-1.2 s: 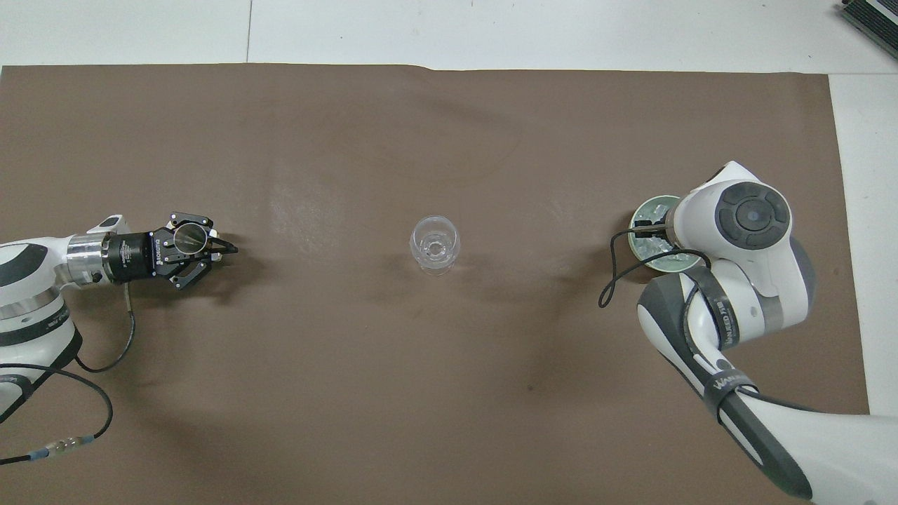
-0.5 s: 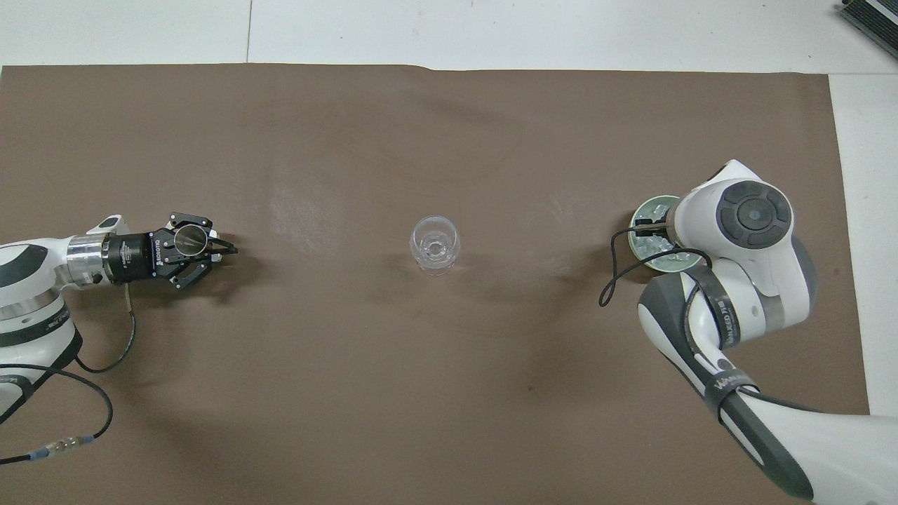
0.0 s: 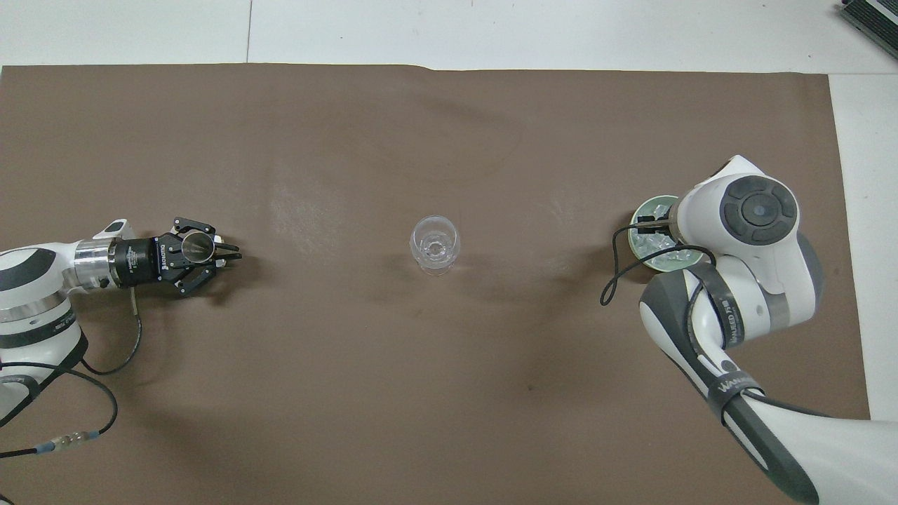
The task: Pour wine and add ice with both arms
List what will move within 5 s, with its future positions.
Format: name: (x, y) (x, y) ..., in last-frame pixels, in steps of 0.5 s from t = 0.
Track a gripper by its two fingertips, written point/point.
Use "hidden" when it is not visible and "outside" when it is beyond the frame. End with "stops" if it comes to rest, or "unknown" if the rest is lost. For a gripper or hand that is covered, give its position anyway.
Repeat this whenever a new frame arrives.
robot's left gripper: (241, 245)/(242, 251) (238, 235)/(240, 262) (222, 224)/(228, 274) (214, 225)/(218, 275) (191, 224)/(194, 275) (158, 211)/(155, 265) (124, 192)/(114, 248) (100, 169)/(85, 226) (65, 149)/(40, 203) (57, 146)/(8, 186) (65, 146)/outside
robot's right gripper: (676, 225)/(658, 225) (673, 220)/(655, 221) (666, 208)/(647, 208) (659, 192)/(638, 191) (647, 199)/(623, 196) (594, 219)/(570, 216) (523, 217)/(500, 214) (491, 225)/(468, 222) (458, 233)/(436, 231) (450, 231)/(429, 229) (446, 233)/(426, 231)

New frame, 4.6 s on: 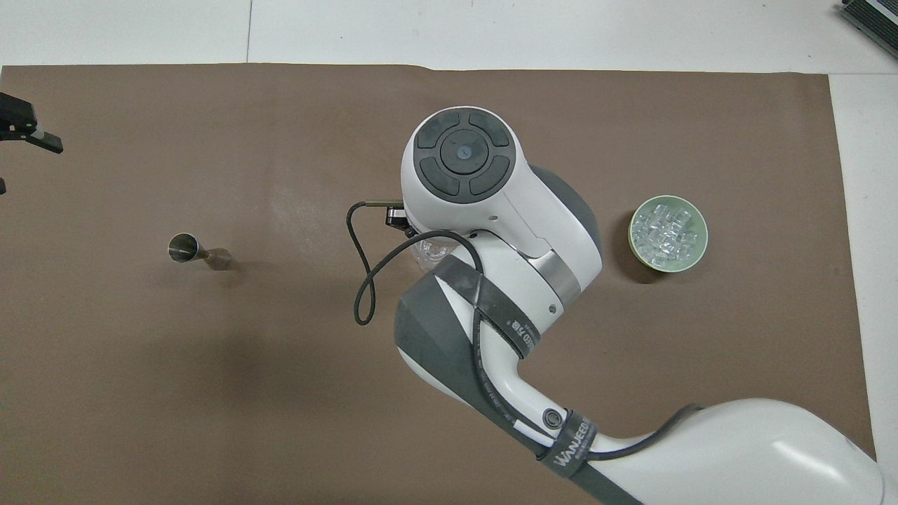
robot's left gripper: (59, 146)/(6, 183) (66, 146)/outside (88, 185)/(9, 203) (119, 229)/(40, 243) (129, 239)/(50, 254) (102, 249)/(19, 250) (120, 264)/(40, 262) (106, 271)/(26, 269) (97, 271)/(15, 270) (93, 271)/(12, 269) (101, 269)/(19, 265)
robot's right gripper: (450, 231)/(429, 229) (446, 233)/(425, 231) (445, 232)/(425, 230) (446, 232)/(424, 230) (447, 234)/(423, 232) (446, 234)/(420, 232) (506, 208)/(440, 199) (616, 177)/(542, 165) (737, 218)/(655, 205) (841, 236)/(757, 219) outside/(813, 223)

